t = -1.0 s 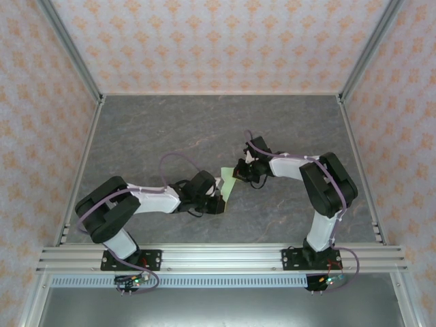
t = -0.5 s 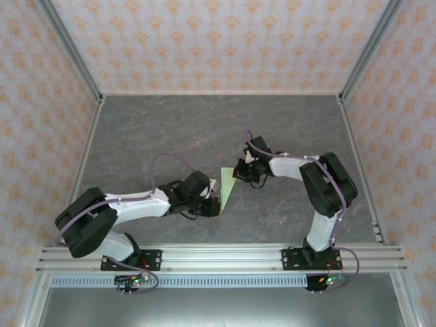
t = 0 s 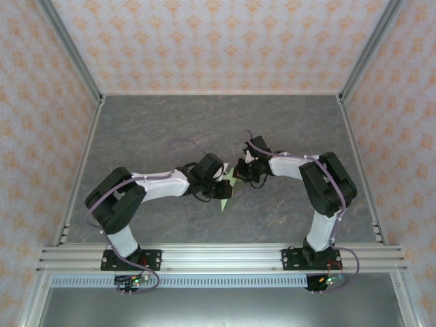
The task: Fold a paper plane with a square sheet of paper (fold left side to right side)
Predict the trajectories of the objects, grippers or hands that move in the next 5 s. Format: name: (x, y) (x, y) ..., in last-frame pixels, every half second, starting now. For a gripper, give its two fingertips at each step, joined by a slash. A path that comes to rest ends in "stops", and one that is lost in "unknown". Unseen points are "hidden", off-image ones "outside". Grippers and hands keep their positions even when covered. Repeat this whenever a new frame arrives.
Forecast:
robot's left gripper: (230, 195)/(231, 195) (229, 196)/(230, 196) (222, 210)/(223, 210) (211, 195)/(213, 195) (177, 173)/(191, 172) (172, 175)/(187, 173) (171, 175)/(186, 173) (169, 176)/(185, 174) (169, 175)/(188, 173) (169, 175)/(193, 174) (169, 175)/(193, 174)
robot's right gripper: (235, 177)/(235, 177) (235, 177)/(235, 177) (235, 177)/(235, 177) (239, 163)/(247, 166) (227, 173)/(244, 175) (232, 177)/(236, 177) (223, 171)/(224, 171) (236, 183)/(237, 183) (232, 182)/(242, 181) (228, 194)/(240, 191) (228, 196)/(236, 194)

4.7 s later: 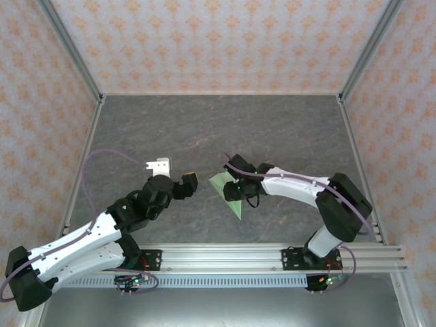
green paper plane: (231, 191) (230, 189) (229, 188) (229, 179) (232, 151) (232, 151) stops
robot's left gripper: (169, 175)/(193, 174) (169, 175)/(193, 174) (169, 175)/(193, 174) (169, 174)/(192, 174) (176, 177)/(199, 181) (178, 178)/(200, 183) (175, 177)/(198, 181) (156, 176)/(181, 174) (123, 161)/(149, 152) (115, 166)/(141, 159) (129, 155)/(154, 153)
robot's right gripper: (229, 195)/(239, 193) (228, 197)/(235, 195) (228, 201)/(234, 200) (228, 181)/(229, 181) (231, 156)/(232, 156) (231, 159)/(233, 159) (231, 160)/(234, 159) (229, 155)/(238, 153) (268, 138)/(296, 139) (306, 168)/(331, 175) (302, 156)/(326, 161)

